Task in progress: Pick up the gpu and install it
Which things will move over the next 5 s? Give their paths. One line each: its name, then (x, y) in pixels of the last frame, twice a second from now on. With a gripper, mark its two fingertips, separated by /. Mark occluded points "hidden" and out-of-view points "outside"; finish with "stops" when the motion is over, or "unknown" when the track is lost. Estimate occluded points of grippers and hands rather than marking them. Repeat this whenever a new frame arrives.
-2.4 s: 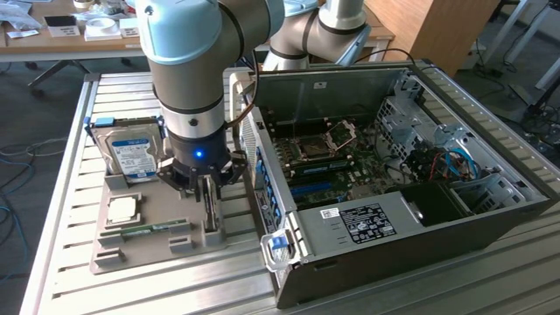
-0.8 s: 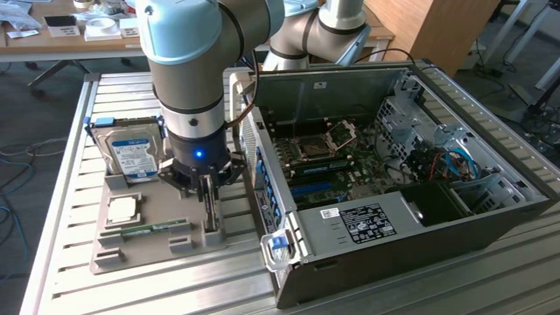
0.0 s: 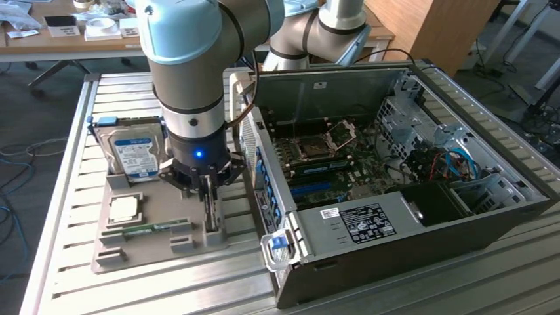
graphics card: (209, 199) (209, 199) (210, 199) (210, 199) (209, 196) (209, 193) (208, 189) (208, 186) (207, 181) (206, 175) (205, 168)
gripper: (215, 197)/(205, 198) (215, 197)/(205, 198) (215, 197)/(205, 198) (215, 197)/(205, 198) (215, 196)/(205, 198) (214, 193)/(204, 195) (214, 188)/(204, 190) (213, 184)/(203, 186) (213, 179)/(202, 181) (212, 173)/(202, 175) (212, 166)/(200, 168)

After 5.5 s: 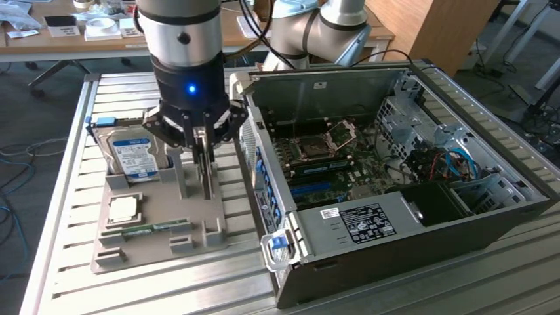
graphics card: (205, 162) (203, 156) (203, 150) (202, 144) (201, 136) (201, 128) (200, 122) (200, 118) stops
gripper: (211, 159)/(199, 161) (210, 154)/(199, 156) (210, 148)/(198, 149) (209, 141)/(197, 143) (208, 135)/(196, 136) (207, 127)/(194, 128) (207, 121)/(194, 122) (206, 117)/(193, 118) stops

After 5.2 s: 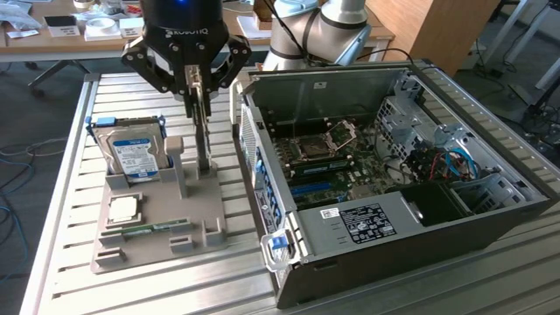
graphics card: (200, 114) (203, 113) (209, 112) (218, 110) (227, 109) (240, 107) (254, 106) (270, 104) (285, 102) (298, 100) (312, 99)
gripper: (206, 114)/(193, 115) (209, 114)/(196, 115) (216, 113)/(203, 114) (223, 111)/(210, 113) (232, 110)/(220, 111) (244, 108)/(231, 110) (258, 107)/(245, 108) (272, 105)/(261, 106) (288, 103)/(276, 104) (302, 101)/(291, 102) (316, 99)/(306, 100)

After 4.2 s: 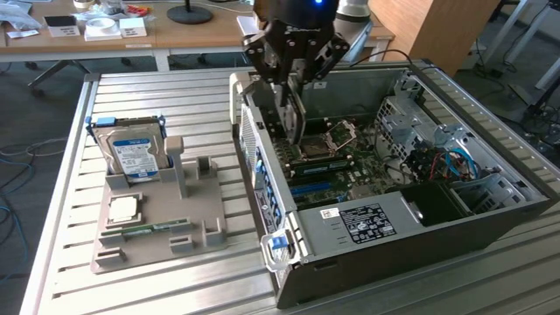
graphics card: (291, 101) (304, 100) (317, 98) (330, 96) (341, 94) (350, 93) (359, 91) (366, 89) (374, 87) (382, 85) (389, 83)
gripper: (293, 102)/(282, 103) (308, 100)/(297, 102) (322, 99)/(311, 100) (335, 97)/(325, 98) (347, 95)/(337, 96) (358, 94)/(348, 95) (366, 93)/(357, 94) (373, 92)/(363, 93) (381, 91)/(372, 92) (391, 90)/(382, 91) (398, 89)/(390, 90)

